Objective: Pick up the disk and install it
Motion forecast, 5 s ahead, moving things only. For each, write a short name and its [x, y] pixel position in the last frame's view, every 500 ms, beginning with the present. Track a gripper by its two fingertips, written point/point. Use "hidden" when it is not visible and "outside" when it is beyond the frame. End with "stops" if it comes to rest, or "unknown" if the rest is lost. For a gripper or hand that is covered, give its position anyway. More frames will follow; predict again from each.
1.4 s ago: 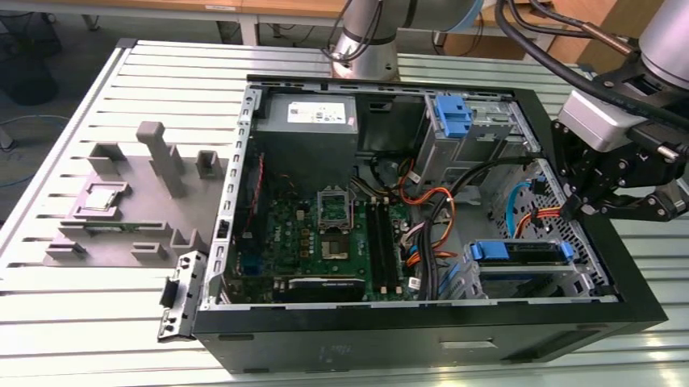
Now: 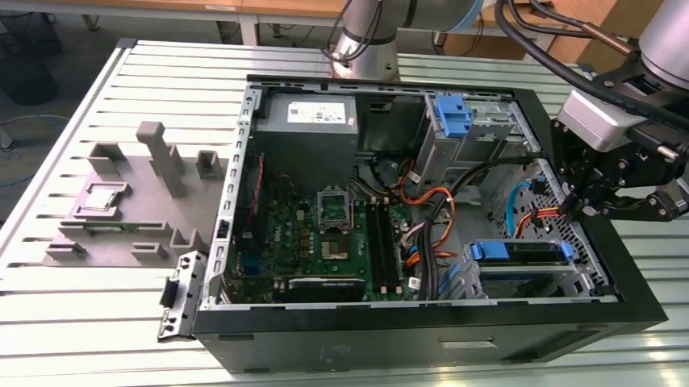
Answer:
gripper: [569, 210]/[575, 215] [566, 206]/[579, 219] [565, 205]/[580, 220] [565, 205]/[580, 220] [565, 205]/[580, 220] [564, 205]/[580, 220] [564, 205]/[580, 219] [564, 205]/[581, 219] [568, 204]/[585, 218] stops

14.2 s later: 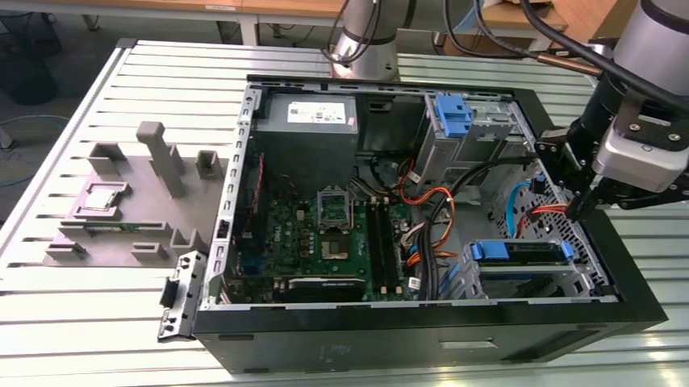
gripper: [577, 208]/[584, 211] [578, 211]/[585, 213] [580, 213]/[586, 217] [581, 216]/[587, 220] [581, 219]/[588, 223] [582, 222]/[588, 226] [575, 223]/[581, 228] [570, 225]/[575, 229] [569, 227]/[575, 232] stops

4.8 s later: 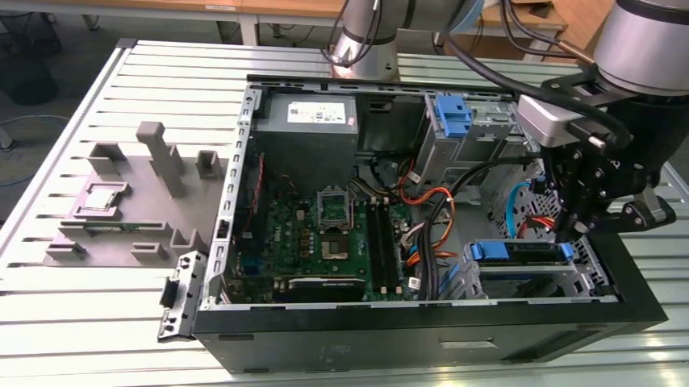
gripper: [567, 229]/[572, 234] [565, 229]/[569, 234] [564, 229]/[569, 234] [564, 229]/[568, 234] [561, 226]/[565, 231] [558, 221]/[561, 227] [557, 223]/[560, 228] [555, 226]/[558, 231] [553, 227]/[556, 233] [551, 229]/[553, 234] [549, 231]/[551, 237]

